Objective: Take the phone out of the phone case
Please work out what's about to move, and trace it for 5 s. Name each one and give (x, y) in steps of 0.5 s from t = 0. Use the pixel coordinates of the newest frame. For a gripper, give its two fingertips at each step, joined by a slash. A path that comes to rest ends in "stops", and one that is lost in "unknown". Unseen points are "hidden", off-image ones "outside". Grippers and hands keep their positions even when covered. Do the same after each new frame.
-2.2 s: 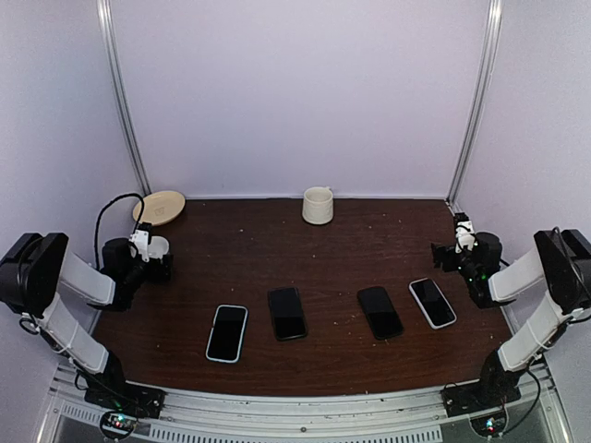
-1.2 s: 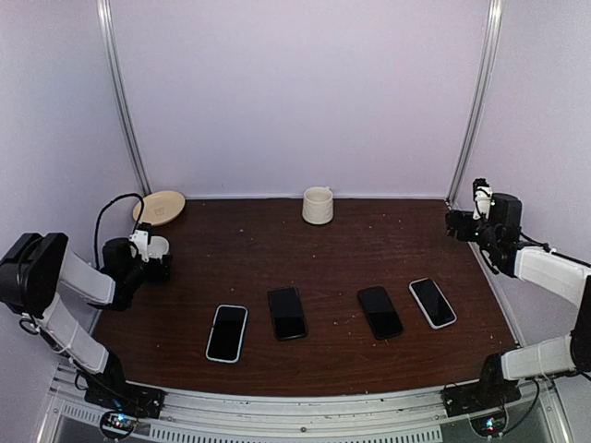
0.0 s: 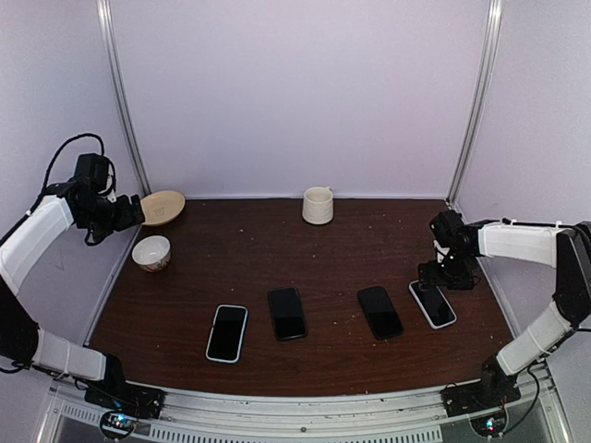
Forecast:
purple phone with black screen: (432, 303) (430, 303) (427, 303) (424, 299) (419, 285) (372, 264) (326, 274) (303, 279) (291, 283) stops
pale lavender phone case: (432, 303) (430, 303) (427, 303) (424, 299) (420, 285) (373, 264) (326, 274) (303, 279) (291, 283) stops
robot's left gripper: (112, 230)/(144, 217) (121, 237)/(152, 230) (124, 240)/(155, 233) (125, 240)/(156, 234) (133, 241)/(161, 235) (196, 246)/(211, 248) (252, 256)/(248, 267) (270, 244)/(264, 253) (281, 243)/(277, 248) (285, 247)/(283, 249) (287, 249)/(287, 249)
robot's right gripper: (422, 288)/(454, 287) (415, 297)/(447, 294) (410, 301)/(442, 298) (419, 304)/(431, 303) (418, 284)/(420, 284) (371, 260)/(372, 259) (320, 281)/(320, 280) (297, 291)/(297, 290) (287, 289)/(287, 288) (283, 287)/(283, 285) (277, 290)/(283, 270)

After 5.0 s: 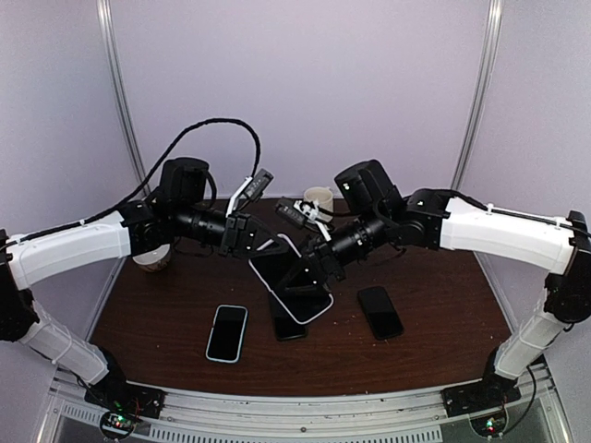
purple phone with black screen: (291, 279) (280, 228) (275, 189) (272, 159) (273, 161) (271, 169) (279, 204) (297, 234) (305, 266) (298, 298) (292, 311)
pale lavender phone case: (291, 279) (280, 228) (275, 189) (272, 159) (273, 161) (271, 169) (279, 204) (297, 234) (305, 265) (298, 296) (292, 310)
robot's left gripper: (287, 247)/(287, 248) (266, 196)/(267, 196) (248, 153)/(249, 151) (246, 136)/(245, 133) (247, 138)/(246, 135) (247, 143)/(246, 139) (229, 175)/(235, 171) (224, 211)/(232, 232) (232, 250)/(229, 288) (241, 293)/(231, 325) (248, 318)/(237, 342)
robot's right gripper: (277, 290)/(284, 270) (291, 244)/(305, 234) (290, 192)/(295, 193) (294, 178)/(292, 180) (299, 169)/(298, 172) (296, 177)/(296, 177) (302, 202)/(303, 202) (329, 234)/(330, 233) (333, 270)/(333, 268) (322, 292)/(322, 289) (314, 302)/(313, 299)

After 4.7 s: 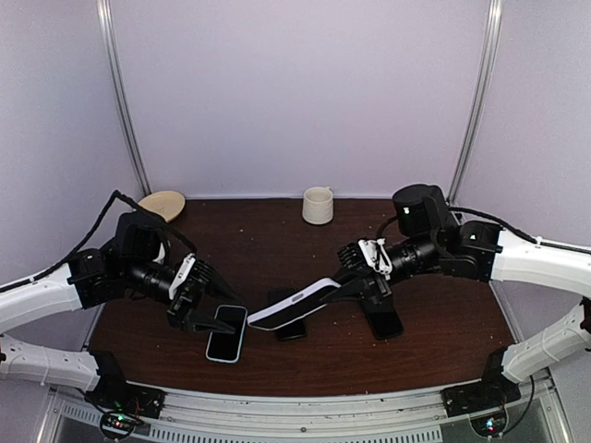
purple phone with black screen: (295, 306) (290, 315) (288, 317) (286, 320) (284, 327) (282, 333) (281, 336) (281, 335) (288, 354) (291, 344) (300, 266)
pale lavender phone case: (295, 305) (289, 313) (287, 315) (285, 318) (283, 325) (281, 331) (280, 334) (280, 333) (282, 346) (289, 341) (300, 263)
robot's left gripper: (245, 303)/(234, 331) (249, 323)/(238, 344) (248, 326)/(238, 347) (247, 333)/(241, 346) (244, 341)/(239, 351) (241, 352)/(236, 359) (241, 352)/(236, 361) (241, 349)/(236, 357) (245, 323)/(231, 352) (235, 296)/(224, 333) (232, 284)/(226, 315)
robot's right gripper: (320, 298)/(319, 295) (313, 304)/(311, 301) (310, 306)/(309, 303) (307, 310)/(306, 307) (306, 315)/(305, 312) (303, 324)/(301, 321) (303, 325)/(301, 322) (304, 324)/(302, 322) (309, 342)/(307, 339) (315, 334)/(314, 331) (321, 267)/(322, 264)

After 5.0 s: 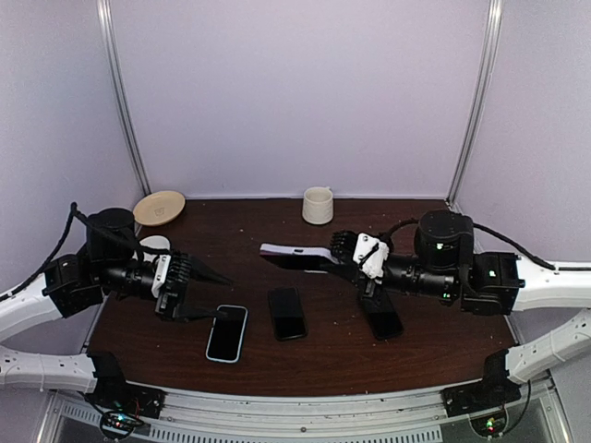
purple phone with black screen: (301, 260) (298, 226) (294, 200) (286, 196) (278, 192) (280, 172) (280, 162) (274, 158) (260, 148) (256, 148) (254, 150)
pale lavender phone case: (301, 258) (299, 224) (295, 198) (287, 195) (278, 191) (280, 172) (280, 162) (274, 158) (261, 148) (257, 148) (255, 150)
robot's left gripper: (232, 283)/(226, 314) (233, 271)/(230, 297) (232, 258)/(228, 280) (220, 244)/(214, 268) (215, 218)/(218, 240) (214, 191)/(221, 195) (225, 179)/(230, 180) (226, 177)/(231, 179) (224, 170)/(229, 172) (219, 168)/(226, 172) (219, 171)/(227, 177)
robot's right gripper: (323, 263)/(324, 260) (334, 225)/(336, 223) (319, 193)/(320, 192) (292, 209)/(293, 209) (291, 201)/(292, 201) (307, 172)/(308, 173) (302, 169)/(304, 170) (296, 166)/(297, 167) (282, 156)/(283, 157) (278, 156)/(279, 157) (275, 159)/(276, 160)

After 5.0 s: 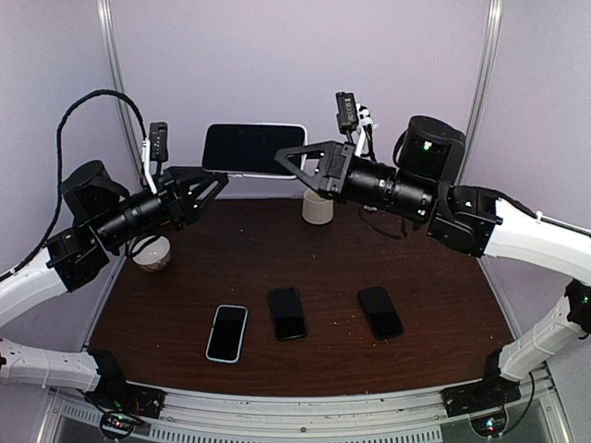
purple phone with black screen: (254, 150) (249, 187) (264, 204) (269, 244) (269, 263) (265, 266) (258, 264) (244, 251) (238, 246) (243, 250) (253, 261)
pale lavender phone case: (255, 150) (251, 183) (265, 202) (269, 239) (269, 258) (265, 260) (257, 258) (243, 244) (237, 239) (241, 243) (253, 254)
robot's left gripper: (219, 171)/(227, 177) (209, 199)/(218, 217) (205, 238)/(205, 269) (218, 272)/(213, 301) (217, 276)/(213, 304) (219, 277)/(214, 304) (217, 270)/(214, 296) (211, 254)/(209, 275) (203, 247)/(202, 263) (203, 248)/(203, 253) (217, 261)/(217, 266)
robot's right gripper: (275, 160)/(276, 161) (272, 188)/(273, 188) (294, 208)/(296, 207) (298, 254)/(299, 251) (296, 264)/(296, 260) (292, 269)/(292, 266) (284, 262)/(284, 259) (272, 249)/(272, 246) (268, 244)/(268, 241) (268, 246)/(268, 242) (281, 276)/(282, 244)

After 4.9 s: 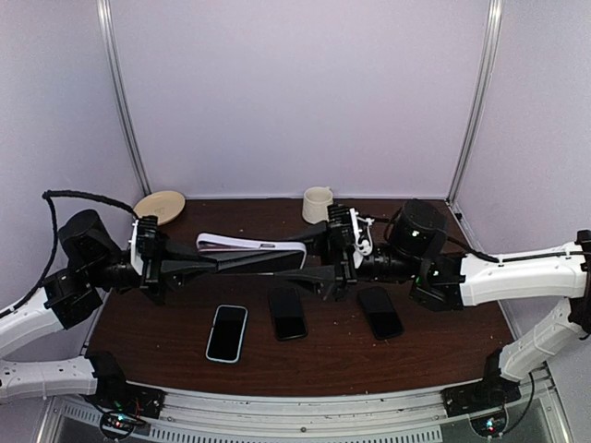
purple phone with black screen: (252, 259) (261, 272) (268, 287) (278, 292) (281, 296) (280, 296) (279, 296) (278, 297) (272, 302) stops
pale lavender phone case: (252, 253) (261, 265) (269, 280) (279, 287) (282, 291) (281, 291) (280, 291) (279, 292) (273, 297) stops
robot's left gripper: (216, 259)/(216, 264) (226, 267)/(226, 272) (237, 279)/(236, 284) (252, 287)/(251, 291) (256, 291)/(255, 295) (254, 289)/(253, 293) (253, 290)/(252, 294) (251, 291)/(250, 295) (247, 296)/(246, 301) stops
robot's right gripper: (275, 273)/(275, 243) (306, 278)/(316, 233) (313, 280)/(333, 239) (306, 290)/(320, 248) (259, 282)/(273, 253) (249, 274)/(258, 255) (252, 279)/(258, 266) (256, 281)/(259, 273) (251, 287)/(254, 280) (247, 290)/(251, 280) (244, 290)/(247, 281)

